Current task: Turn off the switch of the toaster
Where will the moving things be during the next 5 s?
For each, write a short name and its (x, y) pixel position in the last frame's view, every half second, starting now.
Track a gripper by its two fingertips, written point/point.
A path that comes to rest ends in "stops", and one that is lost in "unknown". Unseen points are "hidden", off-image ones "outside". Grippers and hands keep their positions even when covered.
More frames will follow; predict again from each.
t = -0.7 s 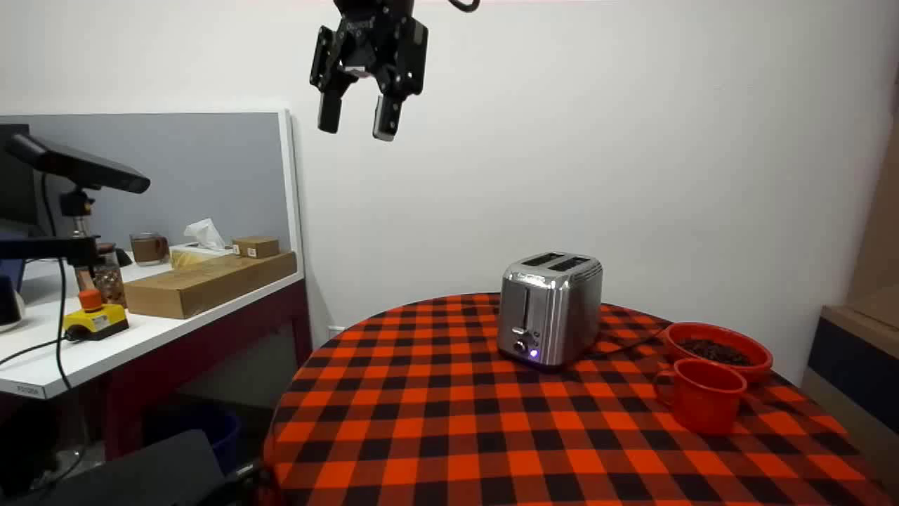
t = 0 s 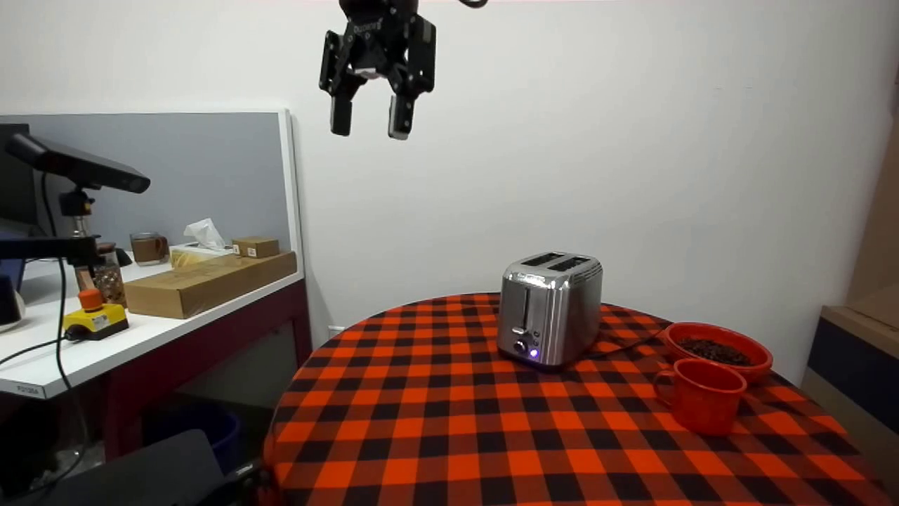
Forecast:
gripper: (399, 140)/(346, 138) (457, 193)/(398, 197) (509, 273)/(446, 272) (537, 335)/(477, 330) (554, 344)/(498, 342) (564, 358)/(511, 355) (572, 364)/(522, 361) (578, 363)/(529, 361) stops

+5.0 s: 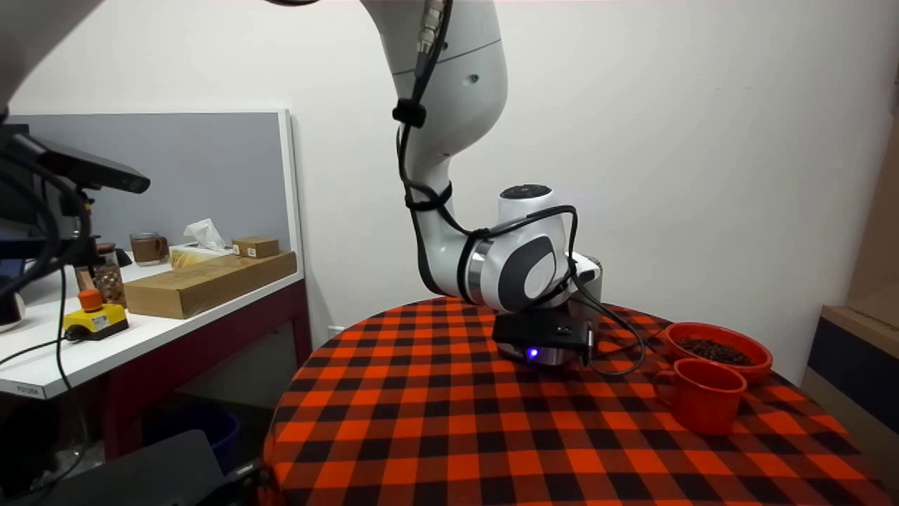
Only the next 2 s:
gripper: (577, 365)/(531, 359) (579, 365)/(532, 359) (583, 363)/(536, 356) (531, 364)/(487, 348) (506, 373)/(462, 340)

